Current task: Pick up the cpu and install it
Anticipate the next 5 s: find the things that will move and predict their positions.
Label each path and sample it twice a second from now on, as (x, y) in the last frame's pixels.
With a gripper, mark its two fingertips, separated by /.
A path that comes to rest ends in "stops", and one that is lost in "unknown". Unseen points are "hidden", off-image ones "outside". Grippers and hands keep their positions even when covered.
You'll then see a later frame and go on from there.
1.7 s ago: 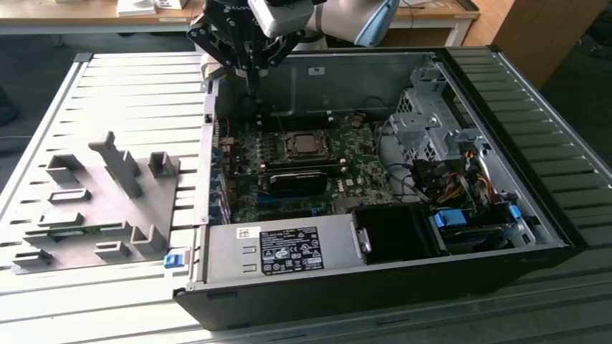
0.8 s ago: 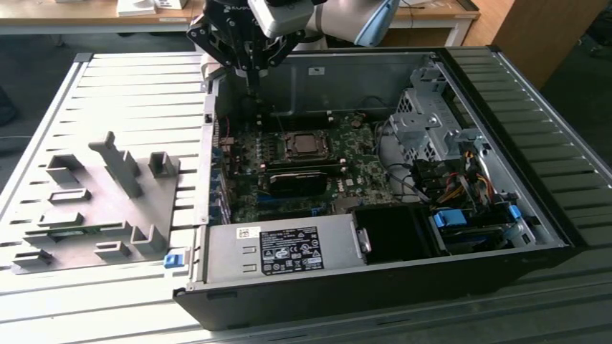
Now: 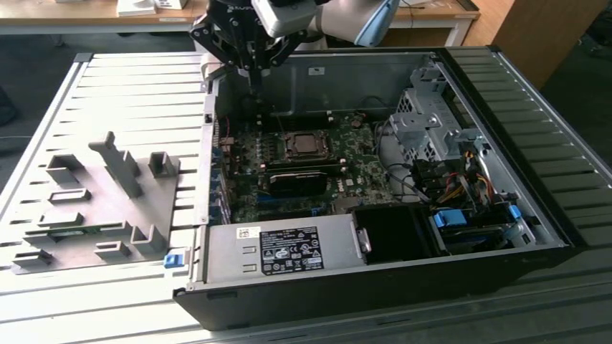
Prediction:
gripper: (260, 102)/(259, 102) (262, 104)/(262, 104) (269, 106)/(268, 106) (273, 106)/(273, 106) (275, 111)/(274, 111) stops

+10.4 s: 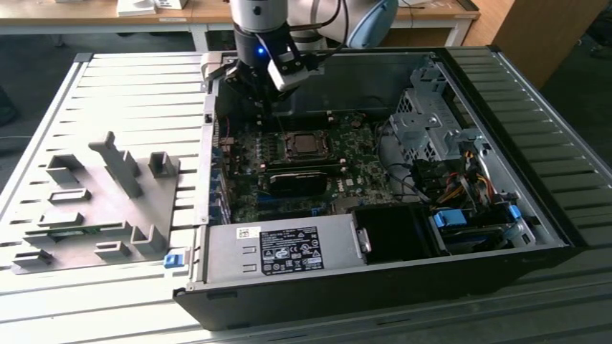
metal CPU socket lever: (278, 119) (280, 119) (282, 119) (283, 118) (285, 118) (288, 118) (292, 120) (296, 121) (299, 123) stops
gripper: (269, 123)/(268, 123) (268, 123)/(268, 123) (268, 121)/(268, 121) (269, 120)/(269, 120) (278, 119)/(277, 119) (287, 119)/(287, 119) (288, 119)/(288, 119) (289, 121)/(288, 121) (289, 121)/(289, 121) (292, 123)/(292, 123) (295, 125)/(294, 125)

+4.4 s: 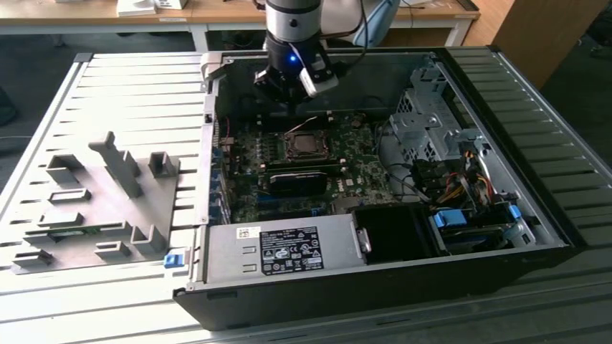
gripper: (292, 122)/(291, 122) (295, 124)/(294, 124) (295, 126)/(295, 126) (296, 127)/(296, 127) (298, 127)/(298, 127) (301, 128)/(300, 128) (303, 128)/(303, 128) (306, 129)/(306, 129) (308, 130)/(308, 130) stops

